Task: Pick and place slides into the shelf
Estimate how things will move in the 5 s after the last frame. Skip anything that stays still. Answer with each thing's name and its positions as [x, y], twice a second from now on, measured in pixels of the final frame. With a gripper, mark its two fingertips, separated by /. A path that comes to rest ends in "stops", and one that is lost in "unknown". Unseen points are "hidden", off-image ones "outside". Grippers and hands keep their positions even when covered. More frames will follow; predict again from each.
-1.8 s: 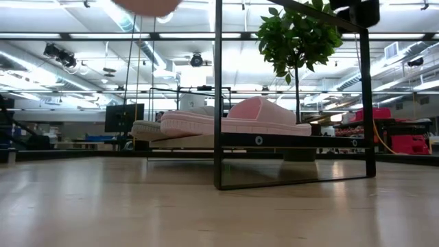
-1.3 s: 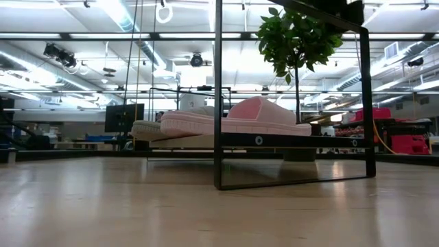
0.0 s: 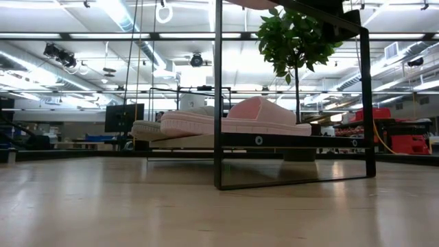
pink slide sandal: [254, 0] [261, 34] [269, 69] [276, 64] [274, 74] [273, 83] [281, 95] [281, 102] [284, 110] stops
robot's right gripper: outside/[288, 7] [283, 14]/[284, 18] [306, 42]/[308, 46] [318, 50]/[320, 53] [317, 60]/[319, 64] [316, 66]/[319, 69] [326, 75]/[329, 78] [328, 90]/[331, 93] [336, 118]/[339, 121] [333, 116]/[336, 120] [336, 112]/[345, 123]

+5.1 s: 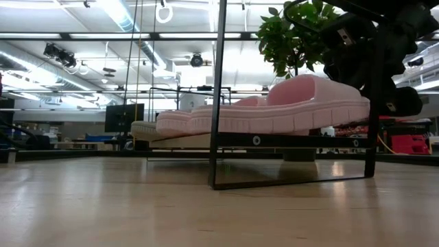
robot's left gripper: outside outside outside outside [219, 15]/[219, 15] [216, 12]/[217, 12] [196, 7]/[196, 7] [199, 4]/[199, 4] outside [144, 1]/[144, 0] [120, 13]/[120, 13]
robot's right gripper: [338, 111]/[348, 123] [334, 112]/[350, 130] [339, 111]/[356, 128] [370, 70]/[380, 84] [356, 40]/[356, 41] [342, 31]/[342, 31] [341, 42]/[341, 42] [330, 36]/[330, 36] [343, 28]/[343, 28] [335, 28]/[335, 29] [325, 33]/[325, 34]

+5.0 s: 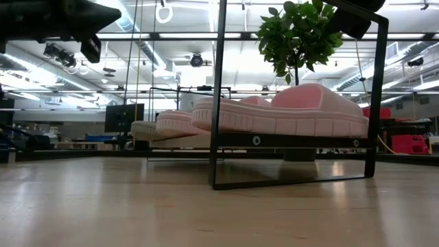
robot's left gripper: [120, 13]/[120, 13] [115, 30]/[115, 30] [114, 51]/[114, 51] [111, 64]/[109, 62] stops
robot's right gripper: [325, 33]/[325, 34] [323, 36]/[323, 36] [323, 36]/[323, 36] [335, 33]/[335, 33] [335, 34]/[335, 34] [357, 44]/[357, 44] [369, 33]/[369, 33] [367, 46]/[367, 46] [359, 54]/[358, 55] [359, 58]/[357, 60] [359, 58]/[357, 60]

